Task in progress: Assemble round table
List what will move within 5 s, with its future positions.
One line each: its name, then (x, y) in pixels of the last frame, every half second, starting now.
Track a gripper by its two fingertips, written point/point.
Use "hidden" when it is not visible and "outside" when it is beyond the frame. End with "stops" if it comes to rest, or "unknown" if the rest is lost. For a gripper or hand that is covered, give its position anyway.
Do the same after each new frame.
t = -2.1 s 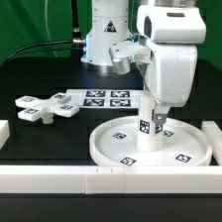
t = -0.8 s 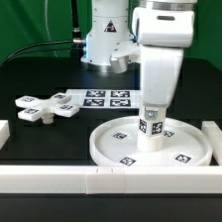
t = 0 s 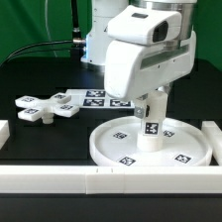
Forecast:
gripper: (143, 115)/(158, 108) (140, 113)/(162, 110) (139, 111)/(164, 111) (134, 111)/(172, 112) (129, 102)/(169, 101) (126, 101)/(164, 99) (91, 89)/(129, 86) (74, 90)/(111, 87) (37, 93)/(73, 89) (30, 97)/(65, 92) (27, 104)/(61, 99)

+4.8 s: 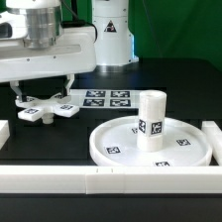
white cross-shaped table base: (48, 107) (48, 107) (48, 107) (48, 107) (51, 105) (56, 101) (91, 85) (120, 76) (138, 73) (152, 69) (155, 76)
gripper: (26, 101)/(60, 96) (27, 106)/(61, 101) (29, 108)/(62, 103) (30, 110)/(62, 105) (35, 110)/(58, 107) (42, 106)/(65, 102) (77, 90)/(101, 86) (112, 78)/(140, 75) (116, 80)/(144, 77) (138, 71)/(166, 68) (140, 80)/(168, 76)

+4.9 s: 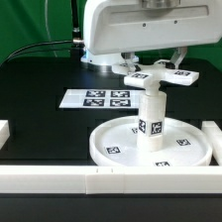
white cross-shaped table base: (155, 75) (155, 80) (155, 86) (155, 88) (155, 88) (155, 88) (154, 88) stops
gripper: (139, 78)/(167, 75) (140, 84)/(167, 80) (140, 90)/(167, 87) (140, 91)/(167, 87) (140, 90)/(167, 87) (140, 89)/(169, 89) (141, 87)/(168, 92) (145, 87)/(165, 93) (148, 86)/(161, 94) (154, 87)/(154, 94) (158, 86)/(153, 96)

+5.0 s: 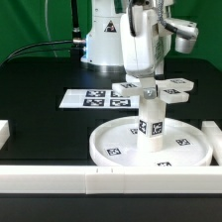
gripper: (158, 86)/(153, 96) (161, 68)/(161, 75) (156, 71)/(173, 78) (147, 76)/(185, 77) (142, 78)/(186, 75) (147, 78)/(186, 72) (148, 81)/(172, 71) (150, 83)/(159, 71) (150, 91)/(156, 79) (147, 97)/(154, 84) (148, 95)/(153, 86)

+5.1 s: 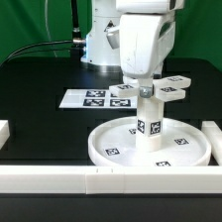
gripper: (148, 95)/(153, 86) (142, 94)/(159, 87) (139, 92)/(166, 89) (139, 91)/(168, 90) (140, 90)/(165, 92) (145, 89)/(160, 94) (152, 89)/(154, 95) (156, 76)/(162, 84) (153, 71)/(171, 76) (147, 74)/(185, 76) (142, 77)/(186, 75)

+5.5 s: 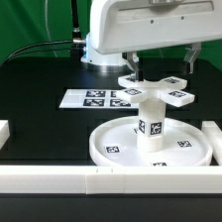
gripper: (142, 80)/(182, 74) (144, 82)/(175, 73) (156, 83)/(167, 73) (157, 85)/(155, 74) (157, 88)/(152, 77) (155, 97)/(150, 84) (153, 98)/(149, 88) (149, 97)/(152, 88) (142, 96)/(161, 90) (140, 94)/(166, 92) (139, 93)/(168, 93)

